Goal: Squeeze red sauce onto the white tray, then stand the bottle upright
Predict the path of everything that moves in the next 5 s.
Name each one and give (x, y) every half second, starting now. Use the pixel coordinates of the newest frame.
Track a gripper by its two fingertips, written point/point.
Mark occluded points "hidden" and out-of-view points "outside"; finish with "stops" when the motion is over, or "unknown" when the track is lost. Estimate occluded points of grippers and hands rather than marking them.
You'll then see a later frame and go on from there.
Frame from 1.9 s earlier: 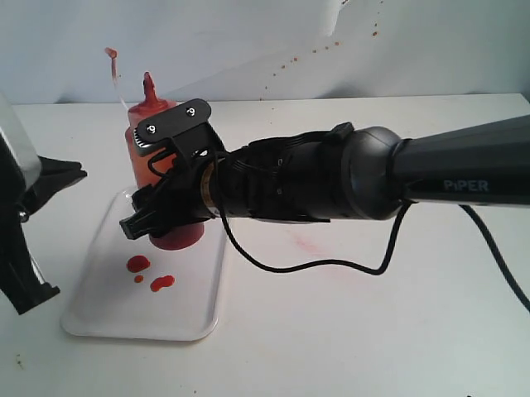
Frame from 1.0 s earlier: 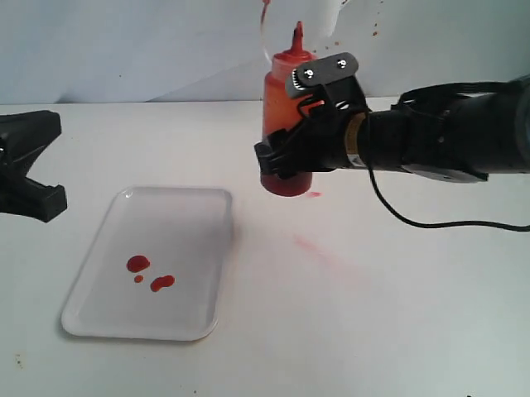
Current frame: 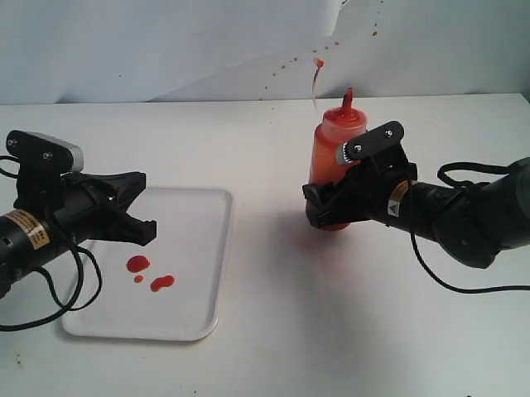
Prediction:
red sauce squeeze bottle: (336, 166) (327, 179) (317, 193) (307, 206) (318, 201) (323, 198) stops
robot's left gripper: (145, 180)/(145, 180) (146, 186)/(146, 186) (135, 193)/(135, 193) (135, 190)/(135, 190) (135, 190)/(135, 190) (135, 190)/(135, 190) (135, 190)/(135, 190) (135, 190)/(135, 190) (135, 190)/(135, 190) (172, 199)/(172, 199) (93, 139)/(93, 139)
robot's right gripper: (307, 189)/(344, 172) (299, 209)/(331, 186) (284, 239)/(309, 205) (288, 238)/(314, 205) (296, 226)/(326, 199) (290, 226)/(339, 194) (280, 194)/(333, 164) (266, 128)/(324, 95) outside outside outside

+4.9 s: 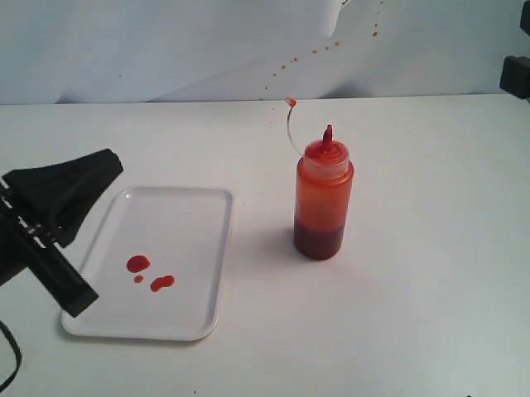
robot's left gripper: (122, 161)/(122, 161) (21, 98)/(21, 98) (19, 96)/(19, 96) (3, 128)/(3, 128) outside outside outside outside outside stops

